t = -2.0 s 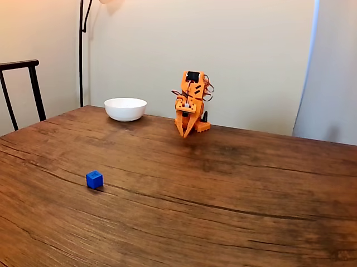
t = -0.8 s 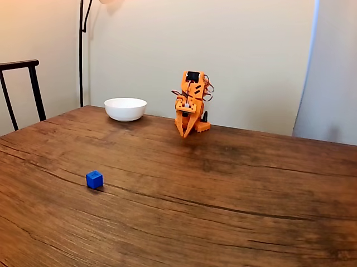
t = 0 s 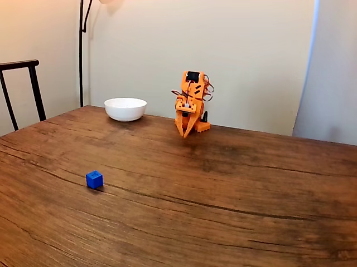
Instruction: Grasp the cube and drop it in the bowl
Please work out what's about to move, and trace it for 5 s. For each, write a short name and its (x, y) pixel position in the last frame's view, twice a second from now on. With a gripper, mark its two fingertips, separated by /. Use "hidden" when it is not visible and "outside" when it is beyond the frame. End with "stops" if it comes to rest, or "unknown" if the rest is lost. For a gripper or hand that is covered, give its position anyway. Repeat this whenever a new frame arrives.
gripper: (183, 131)/(183, 131) (183, 131)/(183, 131) (183, 131)/(183, 131) (183, 131)/(183, 131) (165, 95)/(165, 95) (157, 62)/(157, 62) (144, 47)/(144, 47) (110, 53)/(110, 53) (94, 95)/(94, 95) (94, 125)/(89, 126) (98, 132)/(71, 133)

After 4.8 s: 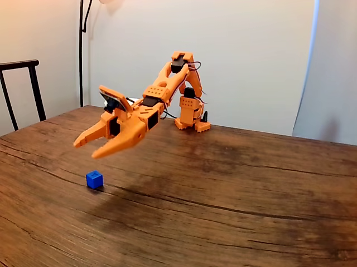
blue cube: (94, 180) (94, 180) (94, 180) (94, 180) (94, 180) (94, 180) (94, 180) (94, 180) (99, 181) (102, 182) (97, 176)
gripper: (96, 131)/(80, 132) (103, 151)/(75, 149) (111, 161)/(81, 159) (110, 162)/(81, 159) (102, 173)/(75, 167) (100, 175)/(73, 168) (99, 179)/(80, 171) (99, 183)/(80, 172) (104, 184)/(88, 175) (106, 186)/(99, 181) (98, 174)/(90, 171)

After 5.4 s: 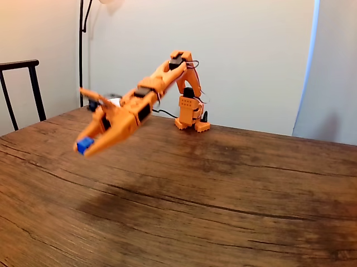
blue cube: (85, 146) (88, 97) (110, 79) (125, 81) (128, 96) (123, 107) hidden hidden hidden hidden hidden
gripper: (82, 131)/(76, 130) (83, 84)/(80, 86) (106, 68)/(105, 70) (120, 73)/(120, 74) (127, 82)/(129, 83) (127, 81)/(131, 83) (132, 62)/(130, 63) (158, 63)/(158, 63) (182, 106)/(182, 106) (181, 121)/(181, 121) (181, 132)/(181, 132)

